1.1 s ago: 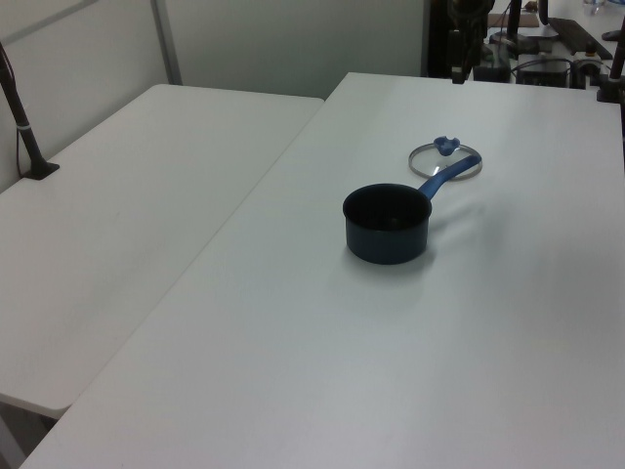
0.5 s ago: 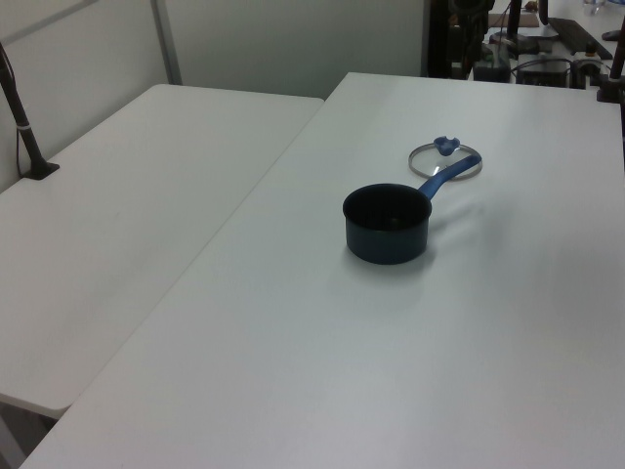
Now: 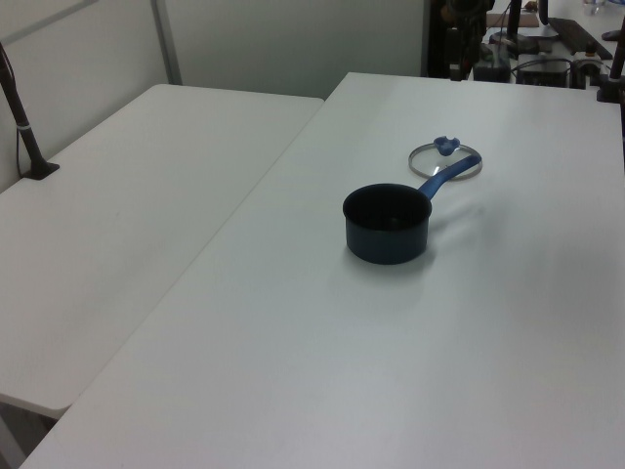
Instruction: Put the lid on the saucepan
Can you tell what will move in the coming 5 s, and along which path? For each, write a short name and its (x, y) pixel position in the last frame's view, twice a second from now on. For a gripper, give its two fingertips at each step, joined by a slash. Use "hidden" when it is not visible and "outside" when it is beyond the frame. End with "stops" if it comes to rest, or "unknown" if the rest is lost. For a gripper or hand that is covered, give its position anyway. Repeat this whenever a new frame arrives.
glass lid with blue knob: (445, 159) (445, 159) (445, 159) (445, 159) (438, 151) (420, 131) (389, 163) (380, 195) (382, 203) stops
gripper: (473, 63)/(457, 81) (456, 86)/(440, 105) (453, 124)/(444, 144) (451, 138)/(444, 157) (448, 142)/(443, 155) (428, 112)/(423, 124) (389, 145)/(384, 160) (382, 178)/(379, 196) (382, 184)/(381, 202) (383, 169)/(380, 197) (427, 68)/(410, 87)

